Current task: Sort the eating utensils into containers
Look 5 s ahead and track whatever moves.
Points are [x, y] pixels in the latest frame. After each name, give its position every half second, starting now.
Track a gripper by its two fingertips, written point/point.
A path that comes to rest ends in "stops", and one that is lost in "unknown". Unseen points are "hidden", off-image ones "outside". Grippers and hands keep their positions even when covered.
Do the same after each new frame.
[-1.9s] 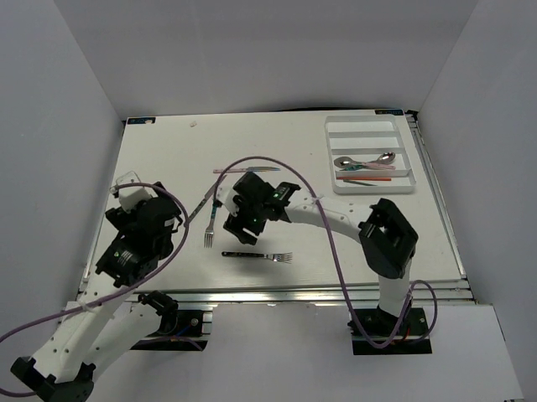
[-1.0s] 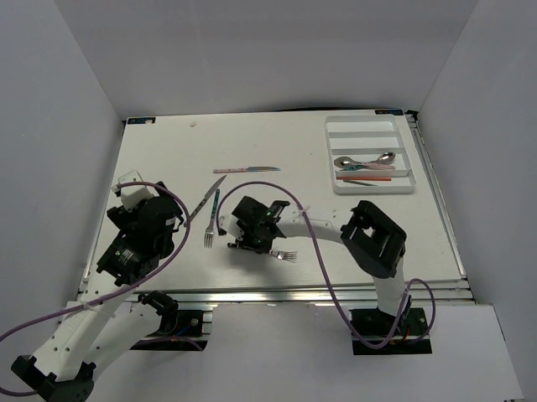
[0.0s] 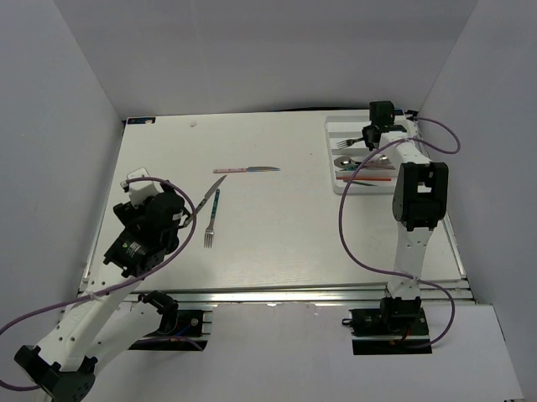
green-handled fork: [212, 219] [212, 219] [212, 219] [212, 219] [222, 219] [243, 220] [271, 213] [292, 196] [337, 155] [365, 131] [363, 139]
robot's left gripper: [137, 213]/[168, 198] [140, 212]/[170, 198] [148, 209]/[178, 197] [187, 216]/[213, 212] [210, 214]/[218, 212] [248, 212]/[248, 212] [272, 208]/[273, 208] [257, 204]/[280, 204] [190, 196]/[220, 195] [190, 211]/[220, 212] [191, 210]/[221, 210]
robot's right gripper: [370, 137]/[370, 139] [370, 132]/[371, 146] [355, 105]/[370, 124] [317, 167]/[338, 174] [314, 173]/[334, 176] [297, 191]/[312, 195] [276, 185]/[290, 192] [274, 189]/[275, 190] [381, 125]/[381, 127] [383, 123]/[383, 125] [381, 116]/[387, 136]

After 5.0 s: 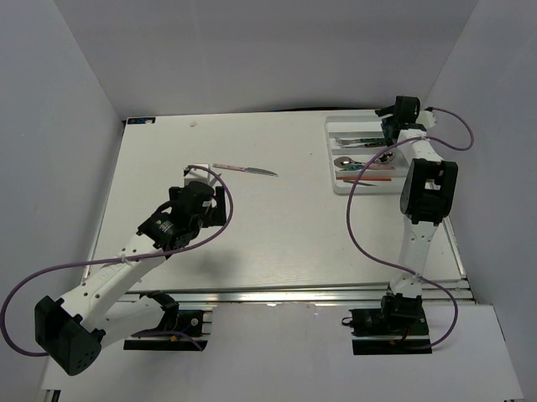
dark-handled knife: hidden [201, 200] [201, 200] [201, 200] [215, 216] [244, 194] [251, 191] [319, 148] [371, 112] [370, 123] [366, 124]
robot's left gripper: [190, 210]/[220, 210] [185, 187]/[212, 183] [185, 206]/[210, 202] [193, 218]/[200, 217] [216, 232]/[219, 231] [246, 216]/[249, 215] [250, 214]/[252, 213] [208, 188]/[235, 182] [197, 200]/[225, 197] [199, 200]/[227, 198] [201, 195]/[229, 190]
robot's right gripper: [382, 116]/[389, 137] [362, 100]/[383, 114] [313, 169]/[334, 170] [314, 172]/[334, 170] [298, 185]/[309, 183] [269, 195]/[284, 198] [238, 193]/[253, 195] [299, 156]/[300, 157] [364, 111]/[365, 112] [363, 115]/[364, 123] [366, 103]/[369, 124]

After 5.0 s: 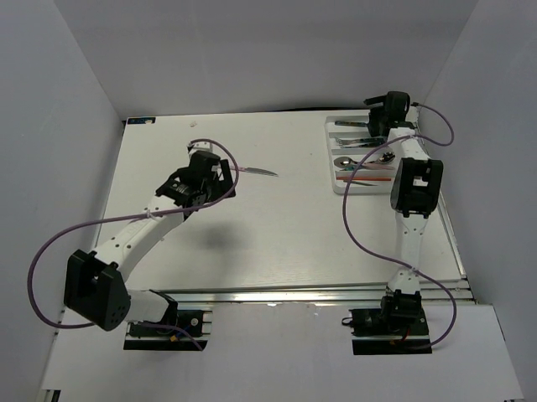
pink-handled knife: [246, 170] [246, 170] [246, 170] [243, 174] [244, 188] [261, 207] [278, 226] [285, 219] [331, 152] [358, 128] [364, 123]
robot's left gripper: [202, 193]/[229, 188] [213, 148]/[236, 134] [223, 174]/[239, 158] [229, 174]/[233, 171] [235, 185]/[237, 184] [260, 207]/[263, 207] [283, 210]/[286, 210] [281, 205]/[296, 207] [211, 180]/[241, 179] [190, 203]/[220, 204] [194, 206]/[225, 208]
robot's right gripper: [367, 102]/[369, 123] [356, 120]/[373, 138] [324, 174]/[346, 182] [327, 180]/[349, 184] [320, 189]/[340, 192] [307, 183]/[319, 190] [282, 194]/[295, 203] [289, 193]/[289, 193] [350, 136]/[350, 137] [387, 117]/[387, 118] [387, 116]/[387, 117]

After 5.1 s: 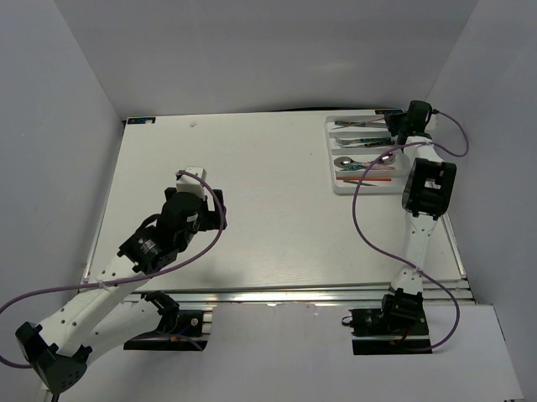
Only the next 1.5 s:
robot's left gripper: [194, 206]/[224, 208] [195, 206]/[225, 208] [194, 205]/[224, 207] [149, 206]/[180, 194]
robot's right gripper: [387, 116]/[387, 117] [389, 111]/[389, 119] [389, 108]/[393, 129] [388, 88]/[411, 103]

